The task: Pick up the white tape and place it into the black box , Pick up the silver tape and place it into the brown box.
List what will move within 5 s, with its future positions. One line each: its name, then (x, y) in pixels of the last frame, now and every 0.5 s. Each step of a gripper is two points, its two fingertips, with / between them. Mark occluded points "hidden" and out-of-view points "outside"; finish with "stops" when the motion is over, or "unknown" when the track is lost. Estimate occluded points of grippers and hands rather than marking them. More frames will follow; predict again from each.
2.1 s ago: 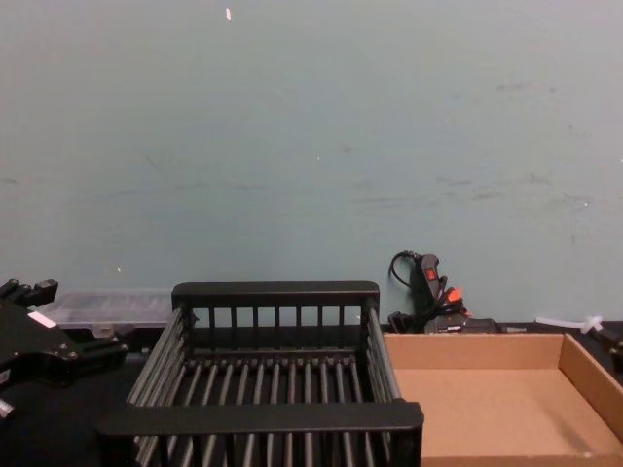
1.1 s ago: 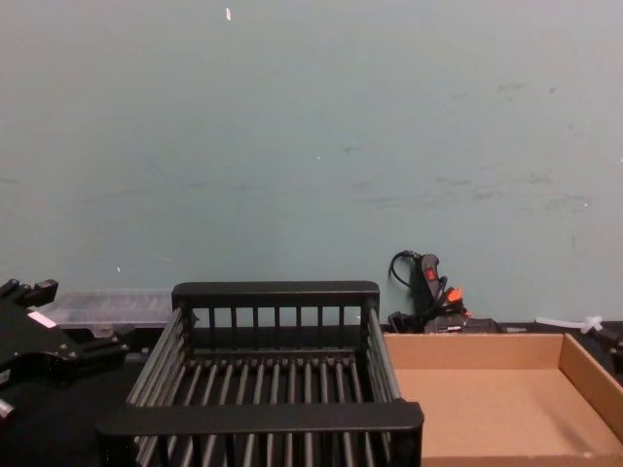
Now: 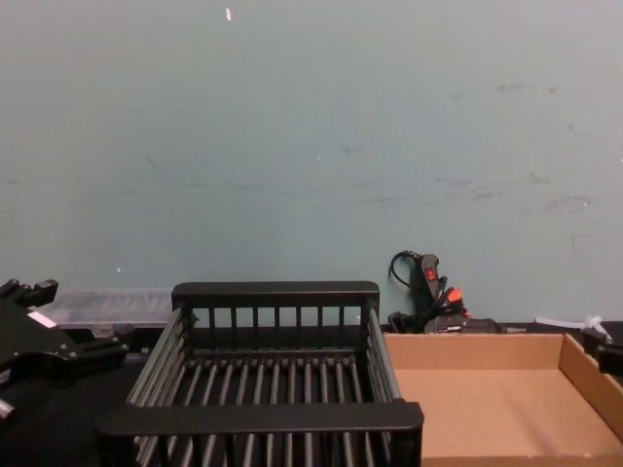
right gripper: (584, 337)/(621, 295) (573, 372)/(621, 327) (566, 429)/(621, 381) outside outside outside outside outside outside outside outside

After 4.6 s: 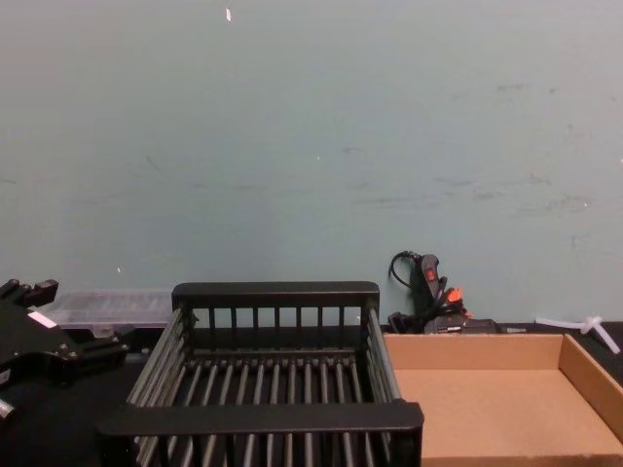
silver tape roll: hidden hidden hidden hidden (570, 445) (562, 384) (545, 344) (529, 350) (513, 373) (508, 393) (510, 413)
right gripper: outside outside outside outside (577, 422)/(589, 413) (567, 360)/(578, 352) (549, 322)/(559, 315) (533, 330)/(542, 324) (517, 354)/(526, 348) (509, 363)/(522, 354) (503, 365)/(532, 347)

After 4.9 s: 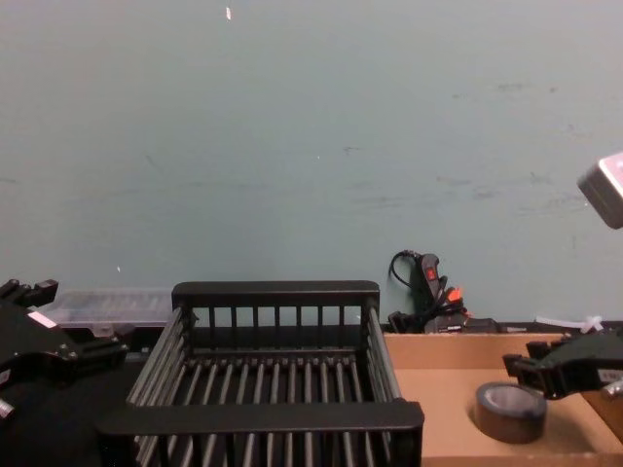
right gripper: (506, 364)/(530, 348) (492, 370)/(542, 342) (486, 369)/(550, 337) (494, 341)/(559, 307) (500, 401)/(567, 361) (481, 456)/(533, 428) (428, 465)/(480, 457) outside outside outside outside

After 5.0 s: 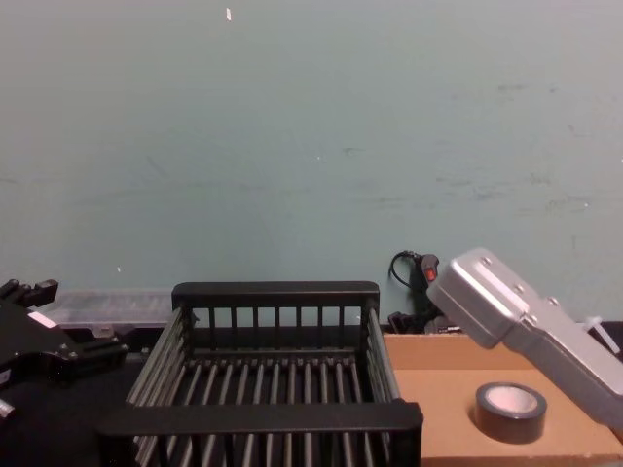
white tape roll: hidden hidden hidden hidden hidden hidden hidden hidden hidden (359, 461) (377, 407)
right gripper: outside outside outside outside outside outside outside outside outside (381, 425)/(389, 414) (394, 370)/(403, 361)

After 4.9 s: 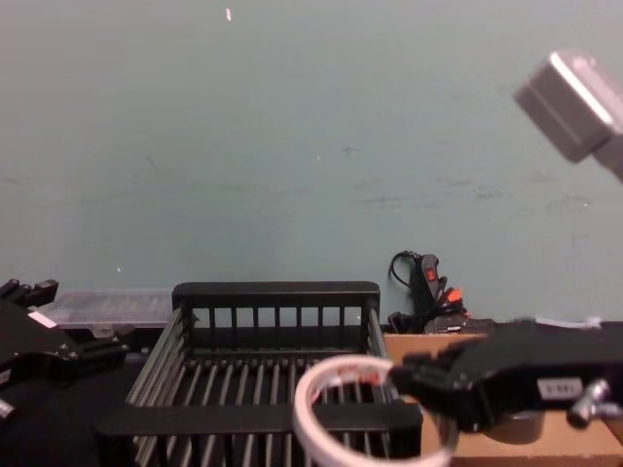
white tape roll: (375, 418) (386, 361) (378, 341) (344, 331) (315, 336) (303, 350) (303, 355) (304, 405) (304, 414) stops
right gripper: (391, 381)/(401, 372) (403, 326)/(413, 318) (392, 312)/(401, 306) (362, 303)/(370, 297) (333, 306)/(341, 302) (320, 322)/(328, 316) (319, 326)/(327, 320) (316, 334)/(338, 312) (304, 340)/(353, 301) (316, 327)/(383, 279) (367, 286)/(431, 241)

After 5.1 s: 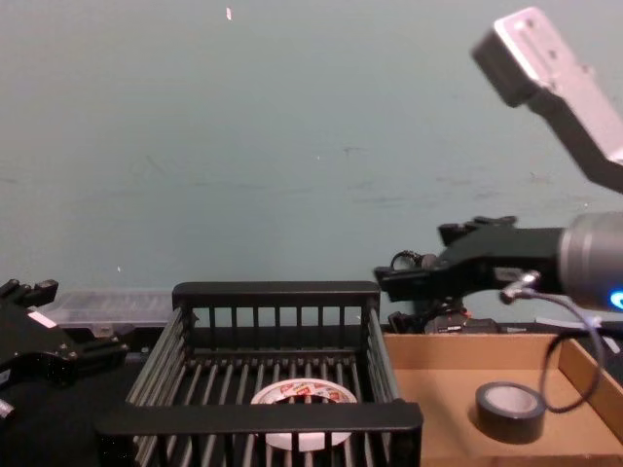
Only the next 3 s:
right gripper: (378, 277)/(441, 233) (448, 311)/(516, 262) (509, 341)/(582, 291) stops

